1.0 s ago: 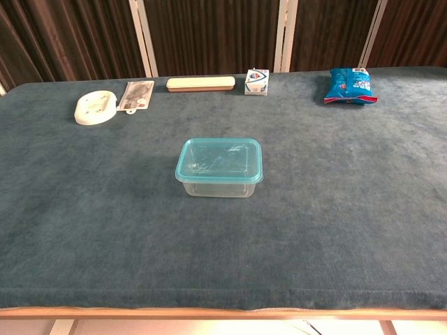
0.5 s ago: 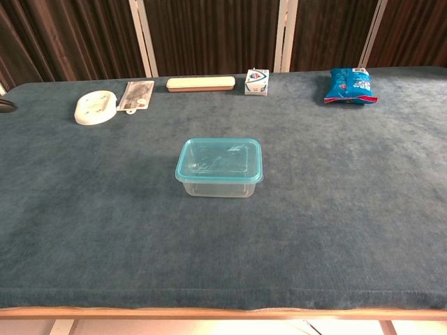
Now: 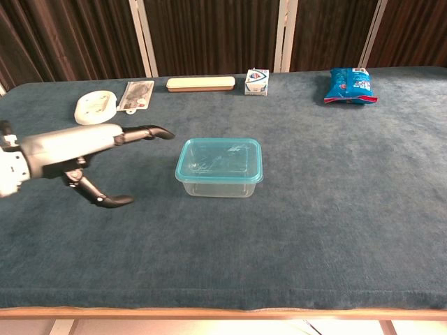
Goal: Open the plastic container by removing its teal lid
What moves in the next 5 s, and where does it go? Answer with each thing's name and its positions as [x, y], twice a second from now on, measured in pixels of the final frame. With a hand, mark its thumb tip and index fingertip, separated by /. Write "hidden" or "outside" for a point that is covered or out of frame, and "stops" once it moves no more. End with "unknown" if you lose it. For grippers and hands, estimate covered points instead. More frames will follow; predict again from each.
teal plastic lid: [219, 160] [220, 160] [221, 159] [220, 157] [219, 159] [225, 164] [228, 167] stops
clear plastic container: [219, 170] [219, 170] [220, 169] [220, 168] [219, 169] [225, 175] [228, 177] [231, 179] stops
left robot hand: [133, 200]/[175, 136] [196, 184]/[228, 125] [208, 183]/[236, 131] [208, 184]/[234, 134] [206, 186]/[228, 136] [213, 191]/[233, 144] [216, 194]/[237, 145] [219, 196]/[239, 144] stops
right robot hand: outside outside outside outside outside [407, 169]/[358, 88] [340, 192]/[311, 154] [308, 191]/[287, 160] [283, 196]/[269, 168] [269, 197]/[259, 173] [265, 195]/[256, 174]

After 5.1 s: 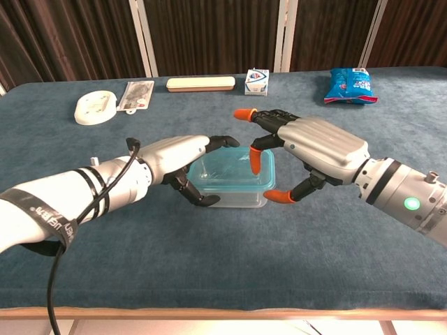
teal plastic lid: [231, 168] [232, 168] [231, 166] [231, 166] [232, 170] [233, 169] [234, 166] [235, 162] [234, 155] [236, 126] [295, 108]
clear plastic container: [231, 179] [232, 179] [232, 180] [232, 182] [232, 186] [234, 186] [233, 186] [233, 185] [233, 187] [234, 191] [234, 191]
left robot hand: [220, 198]/[240, 145] [221, 199]/[240, 146] [221, 200]/[240, 146] [220, 202]/[241, 148] [220, 207]/[242, 149] [222, 207]/[244, 149] [221, 208]/[243, 149] [211, 198]/[235, 138] [176, 182]/[200, 119] [115, 145]/[133, 75] outside
right robot hand: [264, 194]/[256, 174] [264, 193]/[255, 173] [264, 186]/[255, 164] [265, 175]/[257, 153] [265, 179]/[258, 159] [260, 179]/[257, 166] [258, 175]/[259, 167] [255, 173]/[258, 166] [254, 162]/[258, 155] [254, 126]/[259, 120] [309, 105]/[314, 101]

